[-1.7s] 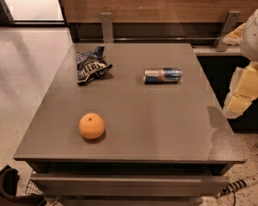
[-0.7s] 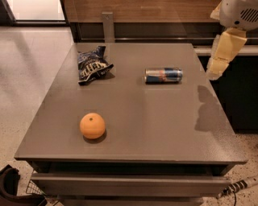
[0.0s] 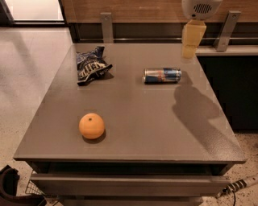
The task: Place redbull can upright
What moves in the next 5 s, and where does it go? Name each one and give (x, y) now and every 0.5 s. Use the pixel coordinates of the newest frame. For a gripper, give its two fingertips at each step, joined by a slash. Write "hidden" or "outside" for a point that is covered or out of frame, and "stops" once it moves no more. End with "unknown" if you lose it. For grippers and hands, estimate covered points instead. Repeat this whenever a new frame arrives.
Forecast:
blue and silver Red Bull can: (162, 76) (162, 76) (162, 76) (162, 76) (162, 76) (162, 76) (162, 76) (162, 76) (162, 76) (162, 76) (166, 71)
robot gripper: (187, 61)/(187, 14) (175, 70)/(177, 29) (167, 78)/(169, 40) (165, 83)/(167, 47) (162, 88)/(164, 52) (159, 91)/(161, 58) (156, 88)/(158, 64) (154, 84)/(156, 69) (154, 84)/(156, 69) (154, 84)/(156, 69) (158, 78)/(159, 64)

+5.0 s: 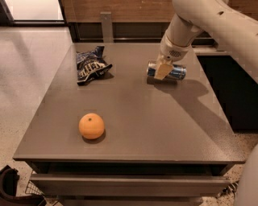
blue and silver Red Bull can: (166, 71) (172, 64) (172, 58) (169, 53) (164, 49) (157, 49) (152, 52) (150, 56) (153, 65) stops
robot gripper: (158, 78)/(159, 64) (162, 71)/(164, 56) (162, 64)/(164, 50) (159, 57)/(161, 44) (154, 51)/(157, 40) (149, 51)/(152, 39) (145, 53)/(148, 42) (144, 57)/(147, 45) (146, 64)/(150, 54) (148, 66)/(151, 56) (148, 67)/(151, 57)

